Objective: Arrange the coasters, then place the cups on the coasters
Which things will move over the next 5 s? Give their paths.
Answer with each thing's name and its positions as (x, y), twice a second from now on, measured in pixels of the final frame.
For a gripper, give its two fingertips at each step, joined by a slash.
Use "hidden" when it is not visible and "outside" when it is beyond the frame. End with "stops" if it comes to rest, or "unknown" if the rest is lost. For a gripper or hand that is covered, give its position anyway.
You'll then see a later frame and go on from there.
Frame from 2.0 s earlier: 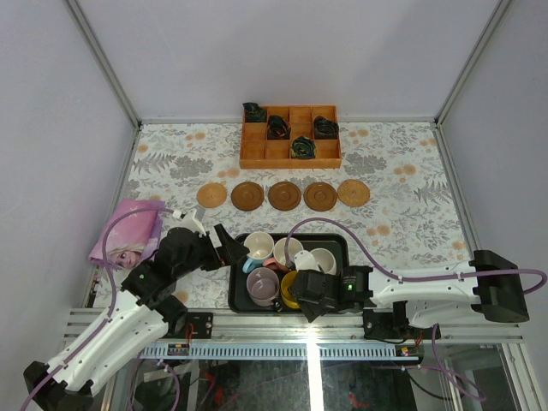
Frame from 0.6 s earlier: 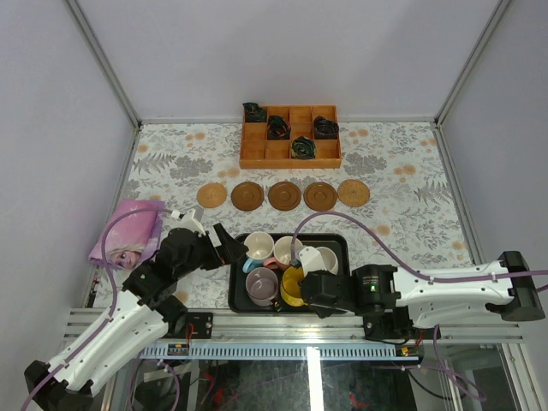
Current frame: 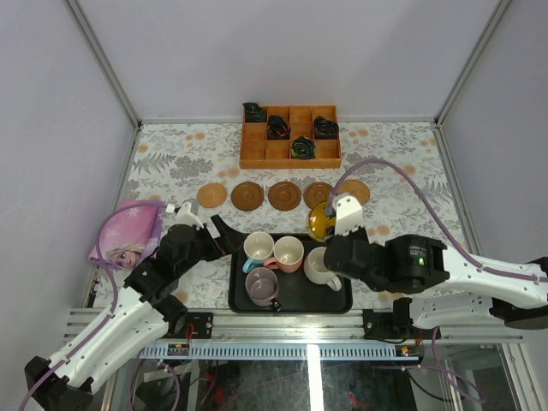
yellow mug: (324, 223) (344, 179) (363, 161) (360, 166) (358, 172) (359, 180) (357, 183) (358, 184) (358, 184) (358, 184) hidden
robot's left gripper: (223, 242)/(246, 236) (223, 225)/(248, 218) (210, 208)/(234, 198) (207, 205)/(230, 193) (209, 209)/(233, 198) (212, 210)/(236, 199) (212, 210)/(236, 199) (213, 211)/(236, 200) stops
robot's right gripper: (333, 245)/(337, 242) (349, 199)/(353, 198) (363, 180)/(367, 180) (359, 185)/(362, 185) (358, 192)/(361, 192) (358, 195)/(362, 195) (358, 199)/(361, 199) (357, 199)/(361, 199) (352, 195)/(370, 195) (334, 195)/(356, 193) (312, 220)/(333, 214)

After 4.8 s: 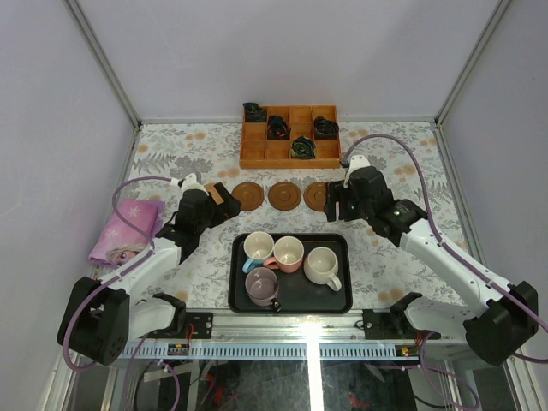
robot's left gripper: (215, 212)/(239, 201) (219, 219)/(242, 209) (222, 221)/(245, 212) (222, 221)/(245, 211) (222, 221)/(245, 212) (223, 222)/(246, 213) (224, 225)/(247, 217) (221, 230)/(243, 220) (223, 229)/(244, 220) stops
robot's right gripper: (324, 209)/(345, 204) (297, 237)/(316, 229) (300, 250)/(306, 246) (302, 244)/(302, 244) (300, 237)/(302, 236) (284, 244)/(305, 231) (279, 259)/(301, 252) (273, 268)/(292, 266) (272, 266)/(287, 266) (288, 272)/(296, 273) (287, 271)/(301, 272)

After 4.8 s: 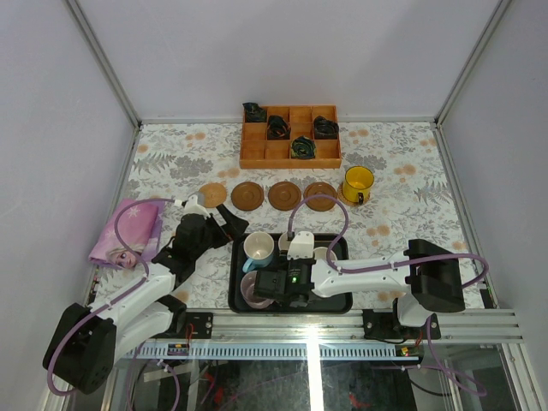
pink mug: (292, 249) (292, 249) (291, 249) (291, 249) (293, 247) hidden (329, 190) (327, 179) (324, 183) stops
robot's left gripper: (226, 231)/(247, 222) (226, 231)/(247, 221) (226, 232)/(247, 223) (226, 232)/(247, 223) (225, 231)/(246, 222) (222, 228)/(242, 218) (218, 231)/(240, 220) (216, 232)/(239, 222) stops
robot's right gripper: (289, 273)/(301, 273) (287, 270)/(300, 270) (288, 269)/(298, 269) (289, 268)/(293, 268) (295, 265)/(298, 265) (304, 245)/(307, 245) (335, 203)/(338, 203) (330, 193)/(334, 193) (322, 197)/(325, 197) (322, 200)/(325, 200) (320, 201)/(323, 201)

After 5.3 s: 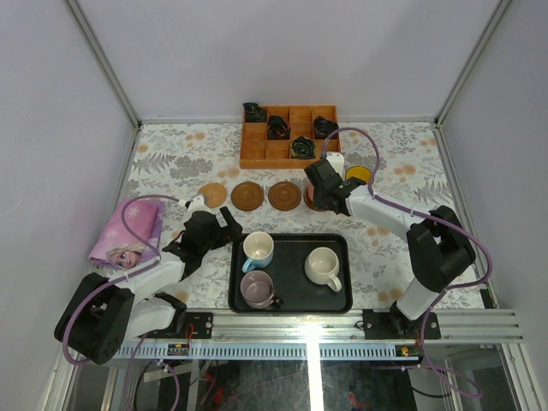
robot's left gripper: (217, 235)/(241, 226) (218, 236)/(241, 227) (218, 235)/(242, 227) (219, 235)/(243, 226) (219, 233)/(243, 225) (220, 229)/(244, 221) (226, 221)/(250, 214) (222, 219)/(246, 212) (219, 223)/(243, 217) stops
robot's right gripper: (321, 202)/(324, 202) (321, 198)/(324, 198) (321, 200)/(324, 200) (313, 207)/(325, 207) (310, 210)/(335, 210) (333, 194)/(365, 191) (331, 223)/(358, 215) (316, 258)/(339, 245) (316, 279)/(340, 264) (324, 289)/(344, 280) (326, 285)/(330, 283)

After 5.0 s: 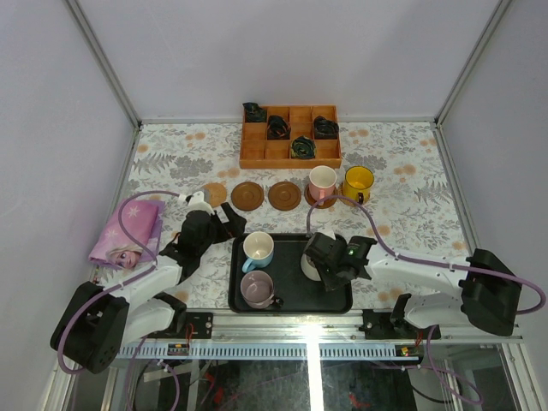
cream mug: (319, 265) (307, 253) hidden (284, 188) stops
robot's right gripper: (326, 286)/(331, 284) (318, 277)/(322, 275) (292, 219)/(297, 218) (285, 206)/(289, 206) (286, 201)/(291, 201) (286, 205)/(290, 205) (284, 207)/(288, 206) (281, 208)/(290, 208) (281, 211)/(291, 210) (279, 204)/(288, 204) (283, 203)/(288, 203)

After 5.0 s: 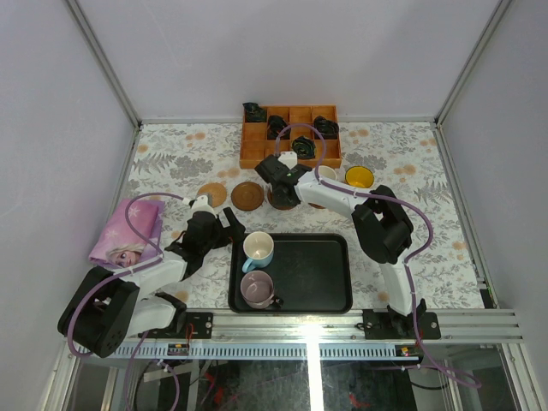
robot's left gripper: (220, 233)/(244, 226) (220, 233)/(244, 226) (220, 233)/(244, 226) (220, 233)/(244, 226) (220, 233)/(244, 226) (220, 233)/(244, 226) (220, 233)/(244, 226) (220, 230)/(244, 223) (224, 233)/(248, 229) (230, 230)/(254, 227) (238, 251)/(262, 253)
robot's right gripper: (284, 203)/(288, 202) (280, 203)/(285, 202) (280, 204)/(285, 204) (282, 206)/(286, 206) (283, 207)/(287, 207) (280, 207)/(288, 207) (276, 207)/(292, 206) (269, 200)/(295, 198) (285, 193)/(315, 190) (301, 193)/(331, 192) (307, 199)/(338, 199)

